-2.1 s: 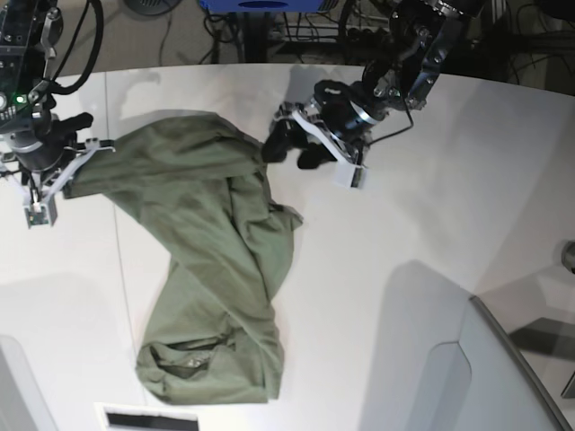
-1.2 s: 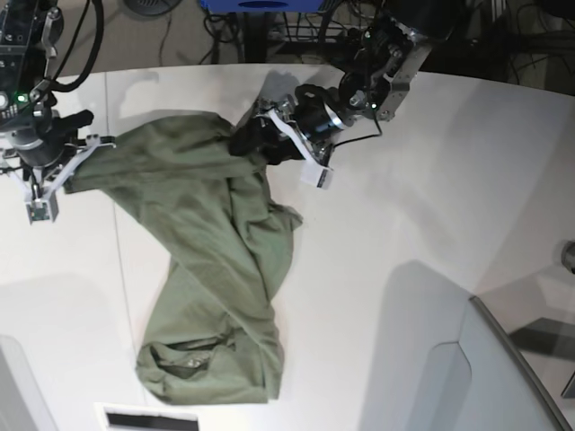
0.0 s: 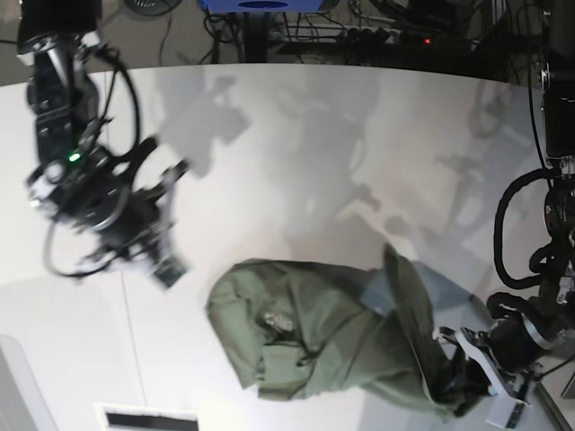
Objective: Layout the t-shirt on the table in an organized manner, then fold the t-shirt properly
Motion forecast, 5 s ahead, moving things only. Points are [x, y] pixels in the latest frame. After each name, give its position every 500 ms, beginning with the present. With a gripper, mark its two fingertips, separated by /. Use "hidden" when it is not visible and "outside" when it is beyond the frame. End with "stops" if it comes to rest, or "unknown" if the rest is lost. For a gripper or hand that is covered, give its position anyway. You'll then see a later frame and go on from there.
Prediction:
green t-shirt: [337, 334] [325, 311] [359, 283] [400, 254] [424, 240] [432, 242] [432, 242] [432, 242] [427, 242] [385, 245] [313, 250]
robot's left gripper: [444, 402]/[440, 401] [424, 343]/[420, 341] [475, 292]/[471, 291] [549, 219]/[546, 218] [558, 205]/[554, 204] outside [491, 173]/[491, 173] [512, 139]/[511, 139] [513, 142]/[513, 142] [510, 153]/[509, 153] [474, 191]/[473, 191]
robot's right gripper: [198, 240]/[197, 242] [201, 211]/[200, 213] [272, 245]/[271, 247] [299, 267]/[298, 268] [324, 223]/[324, 224] [327, 219]/[311, 234] [351, 230]/[317, 255] [340, 232]/[310, 249] [314, 250]/[312, 251] [208, 307]/[205, 307] [214, 252]/[212, 252]

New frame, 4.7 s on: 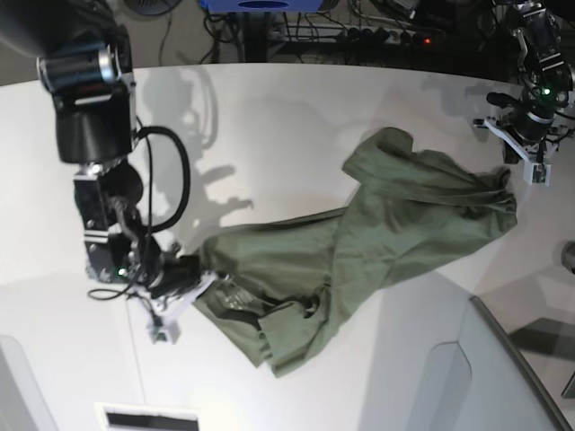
green t-shirt: [357, 246] [291, 252] [194, 279] [35, 361] [119, 325] [203, 288] [220, 281] [220, 281] [220, 281] [225, 279] [238, 259]
robot's left gripper: [510, 160]/[510, 160] [448, 203]/[448, 203] [515, 174]/[515, 174] [525, 169]/[525, 169] [522, 154]/[522, 154] [522, 161]/[522, 161] [520, 144]/[520, 144] [521, 141]/[521, 141] [521, 141]/[521, 141] [518, 135]/[518, 135] [512, 131]/[512, 131]
robot's right gripper: [206, 293]/[204, 293] [210, 269]/[208, 270] outside [216, 372]/[213, 372] [346, 214]/[344, 215] [330, 231]/[310, 235] [312, 280]/[279, 293] [285, 269]/[254, 285] [276, 264]/[250, 278] [277, 265]/[276, 266] [272, 230]/[270, 230]

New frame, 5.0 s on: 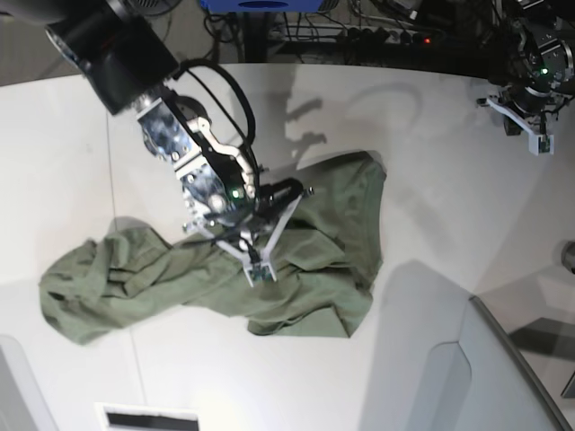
green t-shirt: [238, 259] [244, 232] [244, 232] [244, 232] [245, 224] [241, 208] [234, 203] [246, 209] [321, 216] [321, 212] [313, 215]
robot's left gripper: [512, 131]/[512, 131] [513, 138]/[512, 138] [513, 137]/[513, 137] [512, 136]/[512, 136] [510, 136]/[510, 136] [438, 173]/[438, 173] [323, 237]/[323, 237] [378, 263]/[378, 262] [451, 212]/[451, 212] [462, 234]/[462, 234] [475, 218]/[475, 218]
robot's right gripper: [272, 230]/[270, 230] [249, 146]/[242, 147] [268, 173]/[240, 179] [267, 172]/[245, 180] [265, 142]/[263, 143] [240, 82]/[238, 82] [226, 73]/[225, 73] [173, 84]/[172, 84] [176, 107]/[175, 107] [272, 151]/[270, 152] [296, 132]/[296, 132]

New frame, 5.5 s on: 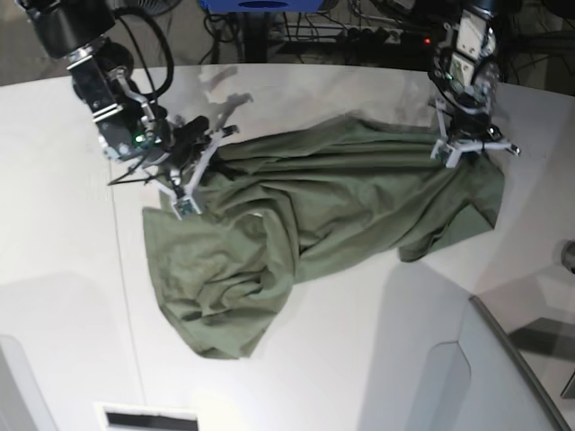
green t-shirt: [305, 218] [268, 214] [243, 211] [232, 209] [199, 205] [175, 200] [175, 198] [175, 198] [175, 202] [187, 201] [200, 198]
robot's left gripper: [467, 154]/[467, 154] [341, 106]/[341, 106] [364, 165]/[363, 165] [367, 172]/[367, 172] [289, 110]/[289, 110] [312, 133]/[312, 133] [420, 216]/[420, 216] [523, 185]/[523, 185] [542, 155]/[542, 155] [542, 154]/[542, 154] [539, 149]/[539, 149]
robot's right gripper: [206, 159]/[206, 159] [93, 193]/[92, 193] [208, 182]/[208, 182] [166, 174]/[166, 174] [71, 207]/[71, 207] [120, 238]/[119, 239] [256, 210]/[256, 210] [261, 225]/[261, 225] [214, 260]/[214, 260] [299, 227]/[299, 227] [327, 163]/[327, 163]

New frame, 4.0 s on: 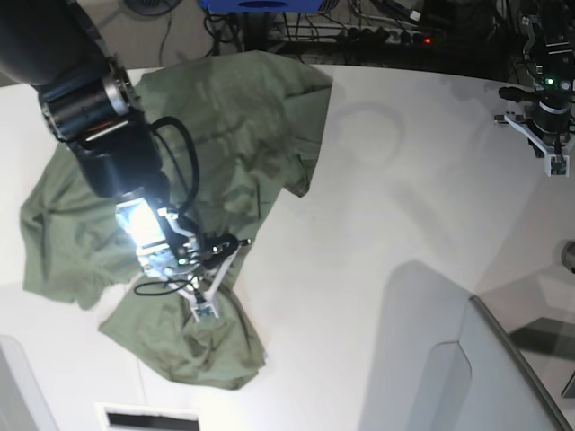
green t-shirt: [175, 203] [188, 201] [201, 198] [208, 197] [202, 197] [202, 197] [202, 197] [205, 197] [234, 196] stops
robot's left gripper: [542, 153]/[542, 153] [542, 154]/[542, 154] [538, 148]/[538, 148] [536, 145]/[536, 145] [532, 150]/[532, 150] [468, 197]/[468, 197] [361, 300]/[361, 300] [350, 291]/[350, 290] [415, 232]/[415, 232] [443, 246]/[443, 246] [498, 212]/[457, 197]
robot's right gripper: [216, 260]/[216, 260] [304, 222]/[304, 222] [320, 168]/[320, 168] [224, 250]/[224, 250] [205, 246]/[204, 246] [175, 170]/[175, 170] [172, 152]/[172, 152] [171, 136]/[170, 136] [126, 179]/[126, 179] [134, 231]/[134, 231] [151, 216]/[151, 216]

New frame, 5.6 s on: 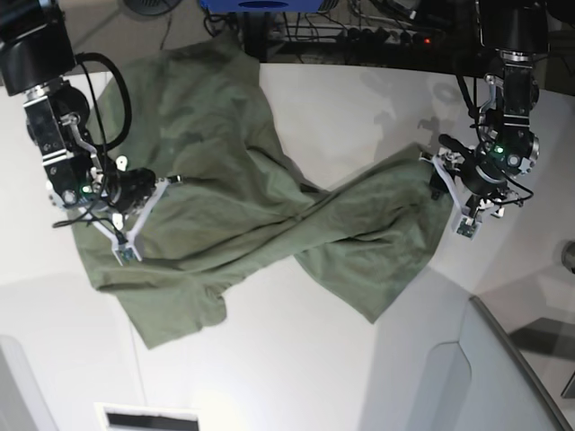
green t-shirt: [235, 198] [235, 198] [235, 198] [235, 198] [235, 198] [237, 199] [238, 205] [232, 221] stops
robot's left gripper: [464, 209]/[438, 198] [466, 203]/[431, 189] [434, 198]/[433, 198] [447, 217]/[431, 211] [441, 206]/[422, 198] [433, 209]/[431, 209] [428, 305]/[426, 304] outside outside [398, 346]/[398, 346] [495, 211]/[495, 211]
robot's right gripper: [156, 206]/[156, 207] [157, 204]/[157, 204] [158, 199]/[158, 199] [158, 199]/[158, 199] [158, 194]/[158, 194] [158, 194]/[158, 194] [158, 195]/[158, 195] [169, 187]/[169, 187] [185, 181]/[185, 181] [169, 241]/[169, 241] [159, 230]/[159, 230]

